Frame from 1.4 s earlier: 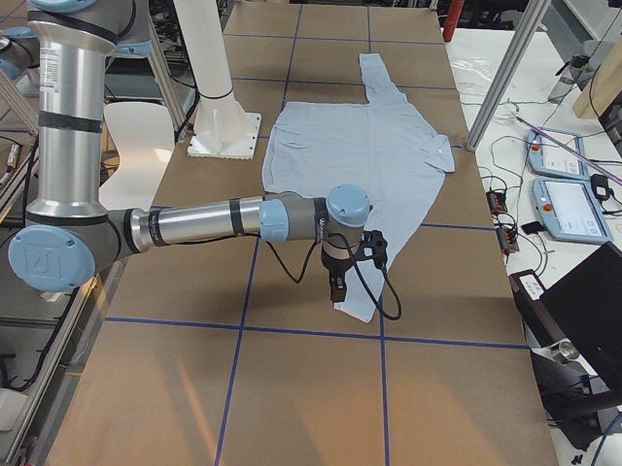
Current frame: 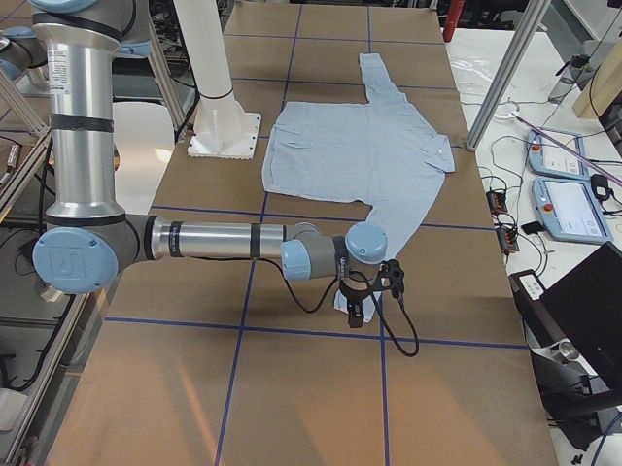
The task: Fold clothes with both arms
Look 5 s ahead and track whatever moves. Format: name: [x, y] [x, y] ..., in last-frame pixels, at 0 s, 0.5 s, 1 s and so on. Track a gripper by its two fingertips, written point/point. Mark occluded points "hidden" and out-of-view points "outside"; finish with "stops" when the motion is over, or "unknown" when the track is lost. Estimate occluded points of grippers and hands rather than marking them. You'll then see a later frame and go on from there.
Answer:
robot's right gripper: [348, 289]/[351, 320] [370, 294]/[374, 324] [372, 291]/[374, 320] [365, 293]/[367, 321] [370, 294]/[369, 321] [369, 298]/[367, 324] [369, 301]/[365, 324] [371, 302]/[366, 321] [371, 304]/[366, 321] [372, 309]/[367, 324] [372, 311]/[369, 320]

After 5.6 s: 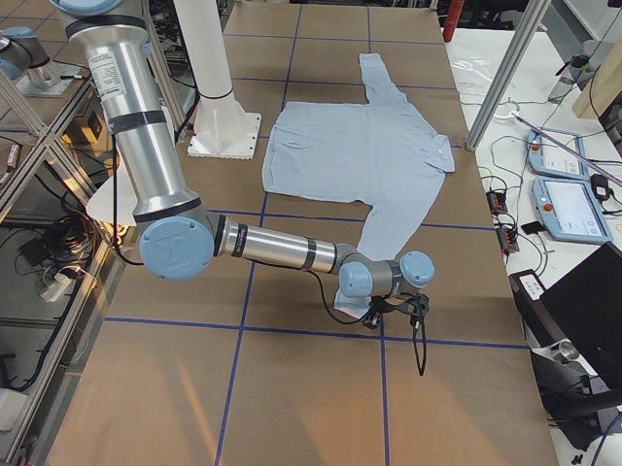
robot's left gripper: outside outside outside outside outside outside outside outside outside [364, 6]/[361, 13] [369, 33]/[369, 41]
robot's right gripper: [371, 306]/[365, 322] [369, 306]/[364, 321] [369, 308]/[364, 320] [366, 313]/[366, 313] [375, 292]/[375, 292] [381, 229]/[381, 229] [393, 158]/[393, 158] [395, 120]/[395, 120] [389, 118]/[389, 118] [386, 108]/[378, 117] [393, 92]/[379, 108]

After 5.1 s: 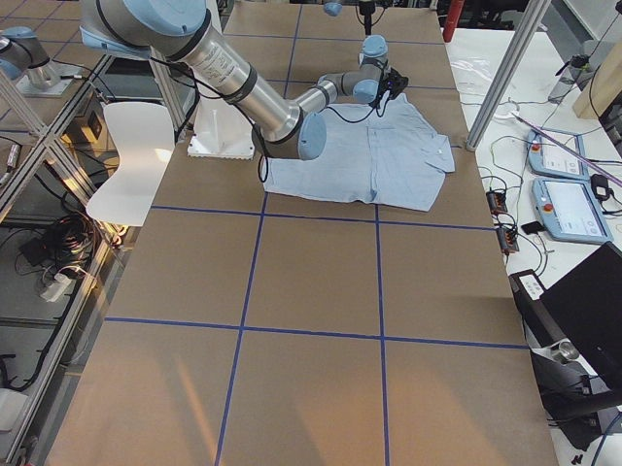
robot's left gripper: [369, 35]/[369, 43] [366, 47]/[366, 54] [363, 49]/[363, 55] [362, 51]/[362, 56] [361, 53]/[361, 57] [361, 54]/[361, 57] [361, 56]/[361, 56] [366, 55]/[366, 55] [375, 69]/[375, 69] [374, 94]/[374, 94] [374, 114]/[374, 114]
robot's right gripper: [393, 92]/[379, 108] [393, 95]/[379, 112] [393, 96]/[378, 113] [393, 96]/[379, 113] [394, 102]/[379, 119] [394, 102]/[379, 119] [395, 104]/[380, 120] [397, 123]/[383, 141] [401, 173]/[390, 194] [399, 204]/[389, 226] [399, 209]/[389, 230]

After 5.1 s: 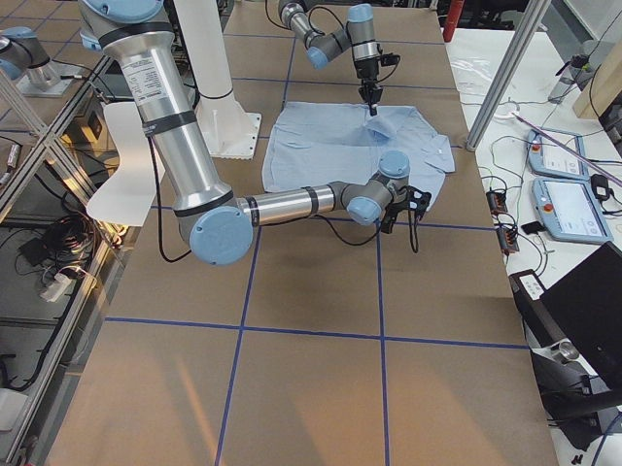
robot's left gripper: [374, 116]/[374, 116] [371, 134]/[371, 134] [365, 142]/[367, 142] [356, 129]/[363, 129] [341, 96]/[344, 96] [339, 90]/[342, 91] stops
robot's right gripper: [399, 209]/[389, 231] [396, 216]/[386, 237] [389, 218]/[378, 240] [361, 199]/[350, 221] [315, 180]/[300, 198] [285, 177]/[270, 192] [275, 181]/[265, 189] [279, 184]/[270, 191] [275, 185]/[273, 188] [273, 184]/[269, 188] [272, 185]/[267, 189]

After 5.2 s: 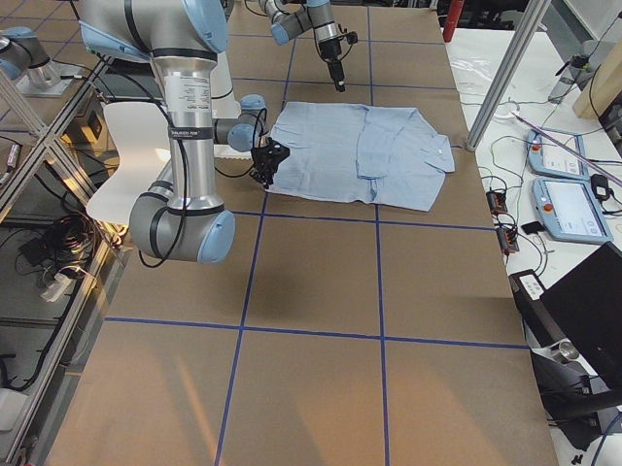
light blue long-sleeved shirt: [357, 155] [357, 155] [357, 155] [357, 155] [358, 154] [358, 154] [358, 154] [358, 154] [357, 153] [351, 147] [347, 143]
robot's left gripper: [340, 91]/[343, 92] [339, 91]/[343, 92] [338, 91]/[342, 93] [327, 89]/[330, 93] [300, 96]/[303, 101] [287, 100]/[290, 106] [288, 101]/[290, 106] [289, 102]/[291, 106] [289, 101]/[289, 101] [282, 81]/[282, 81] [288, 58]/[288, 58]
robot's right gripper: [271, 185]/[267, 189] [269, 188]/[269, 188] [271, 185]/[271, 185] [269, 182]/[269, 182] [265, 178]/[265, 178] [264, 177]/[264, 177] [264, 177]/[264, 177] [265, 178]/[265, 178] [265, 176]/[265, 176] [262, 164]/[262, 164] [262, 144]/[262, 144]

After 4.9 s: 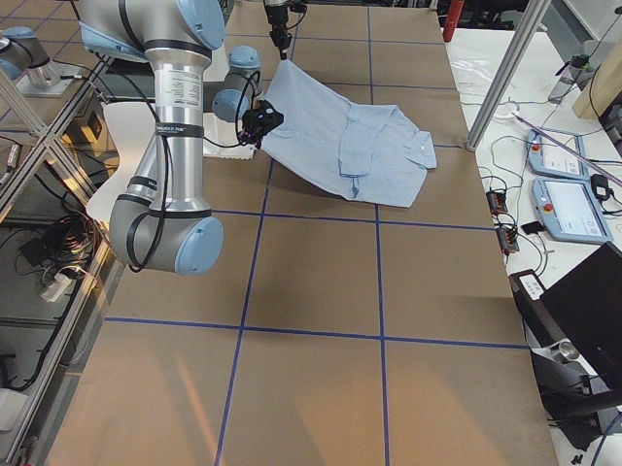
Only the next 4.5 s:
light blue long-sleeved shirt: [345, 143] [355, 147] [365, 152] [373, 155] [377, 155] stops
robot's left gripper: [285, 60]/[285, 60] [316, 59]/[316, 59] [349, 65]/[349, 65] [374, 79]/[374, 79] [392, 96]/[392, 96] [400, 100]/[400, 100] [402, 102]/[402, 102] [401, 102]/[402, 102] [399, 98]/[402, 100] [396, 95]/[400, 96]
robot's right gripper: [259, 148]/[259, 148] [294, 134]/[294, 134] [333, 149]/[333, 149] [369, 166]/[369, 166] [397, 184]/[397, 184] [407, 193]/[407, 193] [409, 198]/[409, 198] [409, 197]/[409, 198] [409, 190]/[395, 199] [378, 184]/[358, 197]

